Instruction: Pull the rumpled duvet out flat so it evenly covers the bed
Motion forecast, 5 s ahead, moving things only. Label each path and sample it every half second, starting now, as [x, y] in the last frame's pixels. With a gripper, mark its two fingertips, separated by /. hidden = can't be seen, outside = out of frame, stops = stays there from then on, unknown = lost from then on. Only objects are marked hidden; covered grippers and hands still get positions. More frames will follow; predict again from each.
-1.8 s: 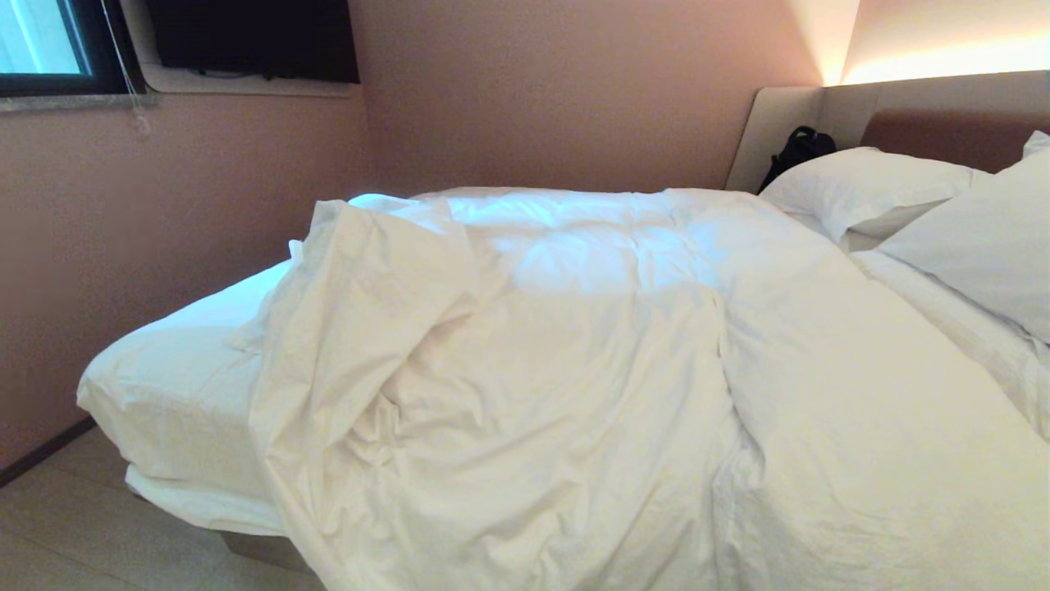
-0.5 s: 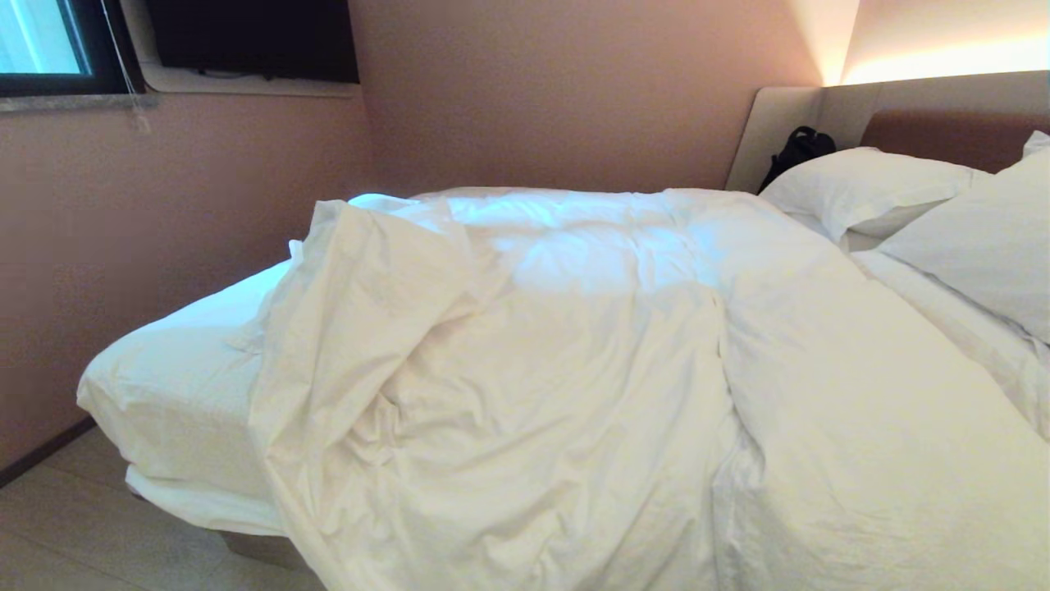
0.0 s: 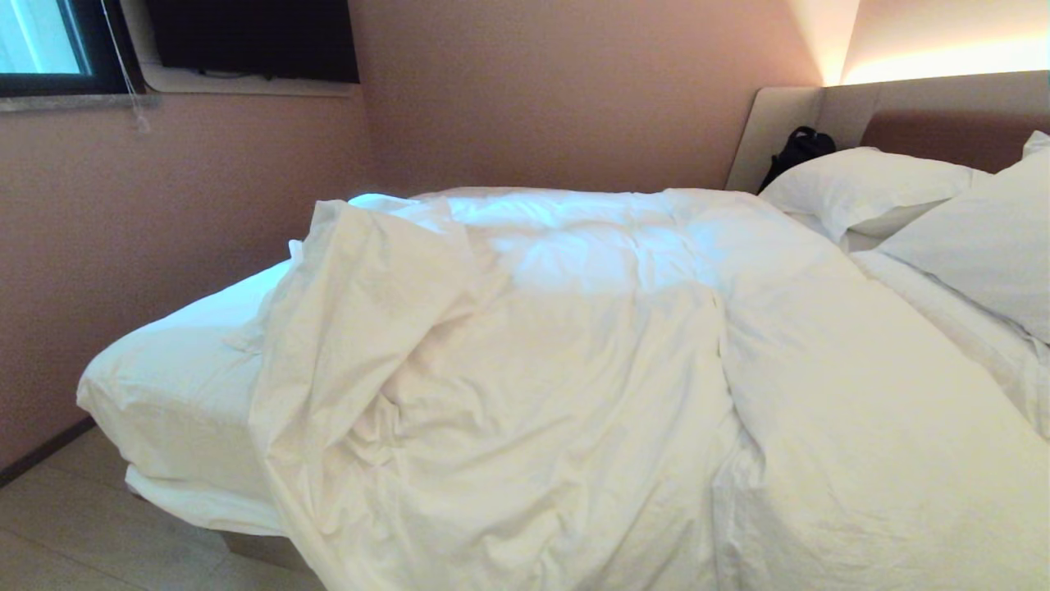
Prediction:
white duvet: [645, 391] [645, 391] [671, 391] [700, 391] [728, 391] [769, 390] [803, 387] [836, 382] [864, 374] [888, 364] [910, 353]

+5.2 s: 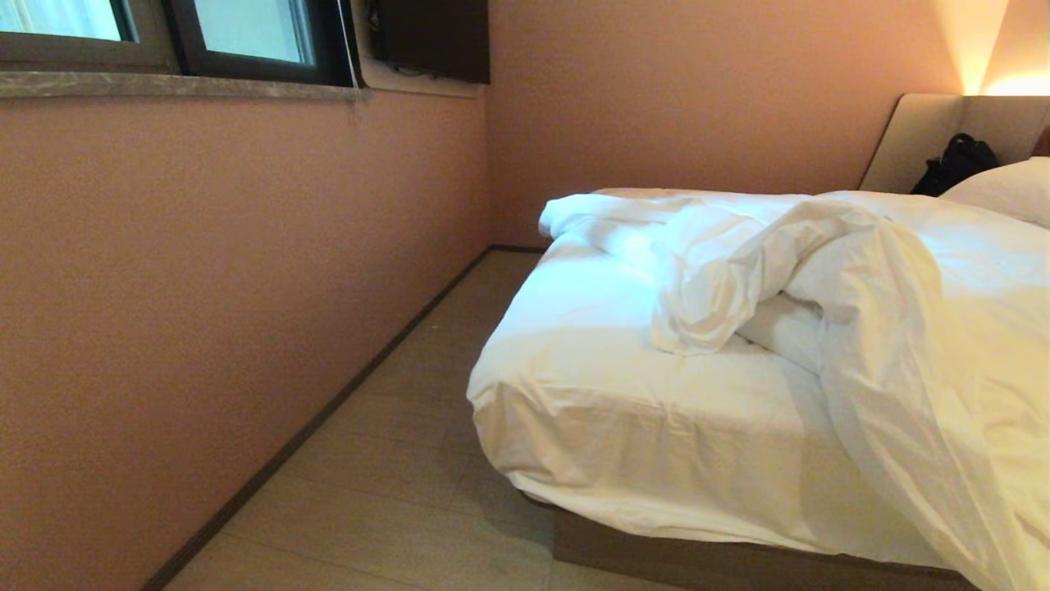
white duvet: [917, 348] [929, 338] [934, 337] stops
robot's right gripper: outside outside outside outside outside outside outside outside outside [1041, 458]/[1042, 458] [904, 256]/[904, 256]

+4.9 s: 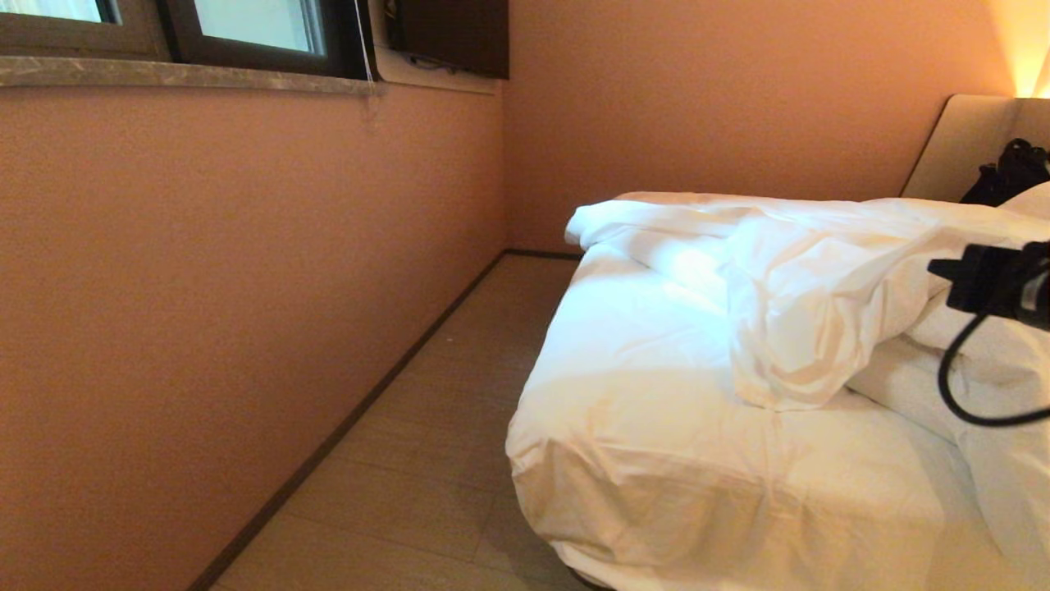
robot's right gripper: [920, 271]/[920, 271] [860, 222]/[860, 222] [865, 243]/[865, 243] [863, 246]/[863, 246] [886, 238]/[887, 238] [881, 233]/[929, 249] [864, 249]/[931, 278] [846, 283]/[917, 319] [848, 271]/[920, 309] [864, 267]/[935, 306] [861, 272]/[930, 311]

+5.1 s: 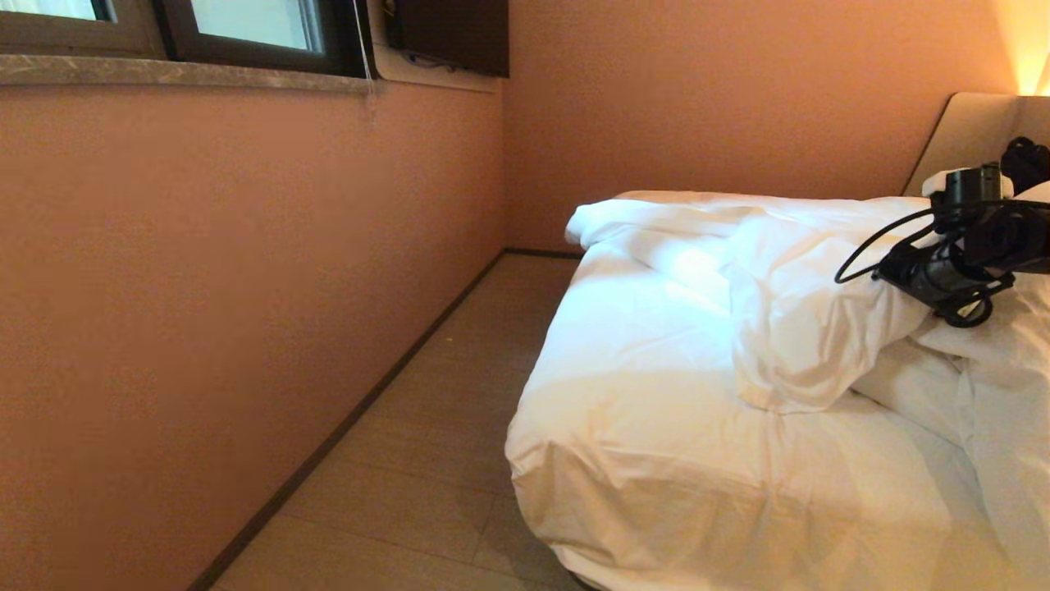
white duvet: [938, 330] [938, 330] [938, 330] [926, 332] [911, 335] [894, 345] [874, 353] [854, 362] [841, 367] [832, 371] [827, 373]
robot's right gripper: [865, 276]/[923, 308] [891, 291]/[894, 292] [892, 292]/[892, 292] [853, 284]/[854, 284] [783, 281]/[783, 281] [724, 282]/[725, 283] [690, 286]/[690, 286] [669, 285]/[670, 286] [665, 285]/[666, 286] [665, 292]/[665, 292] [660, 305]/[661, 306]

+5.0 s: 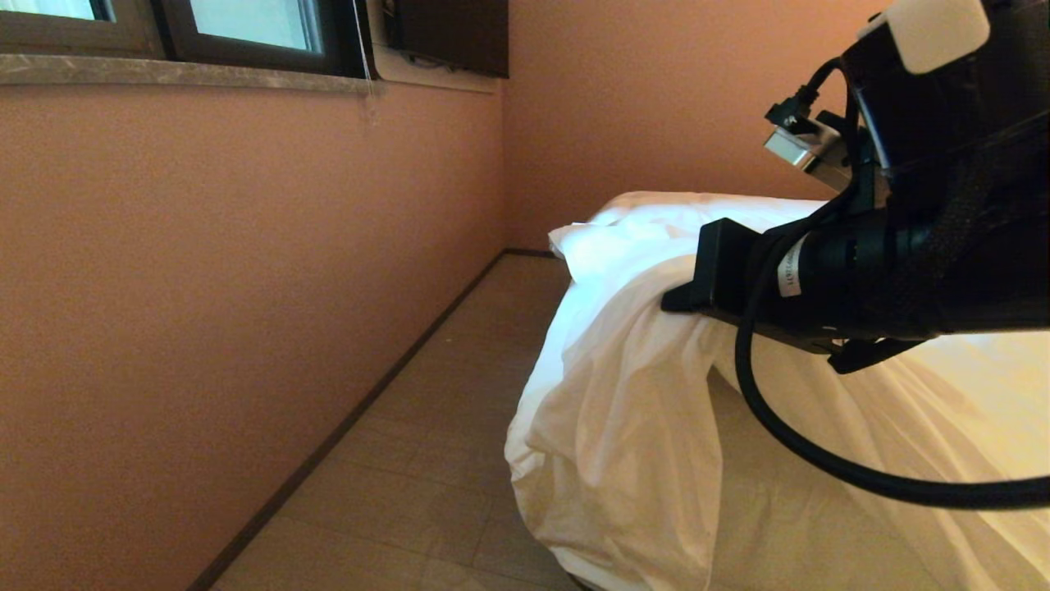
robot's right gripper: [660, 305]/[661, 306] [667, 300]/[668, 301] [659, 309]/[660, 309] [702, 257]/[703, 257] [747, 250]/[747, 250] [746, 281]/[746, 281] [742, 307]/[743, 308] [735, 332]/[736, 332] [732, 346]/[732, 346] [729, 359]/[730, 359] [726, 371]/[727, 371]

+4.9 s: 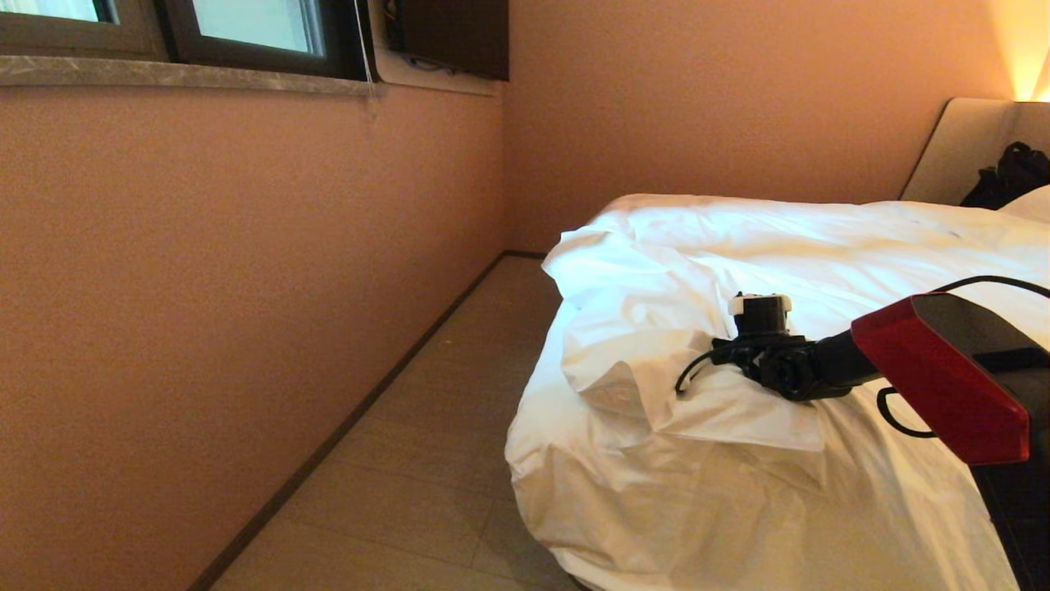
robot's right gripper: [726, 370]/[727, 370] [725, 374]/[727, 374] [715, 359]/[745, 364] [718, 324]/[768, 332] [731, 285]/[796, 298] [753, 262]/[826, 281] [782, 219]/[851, 248] [835, 237]/[841, 239] [880, 218]/[881, 218] [1015, 200]/[1016, 200] outside

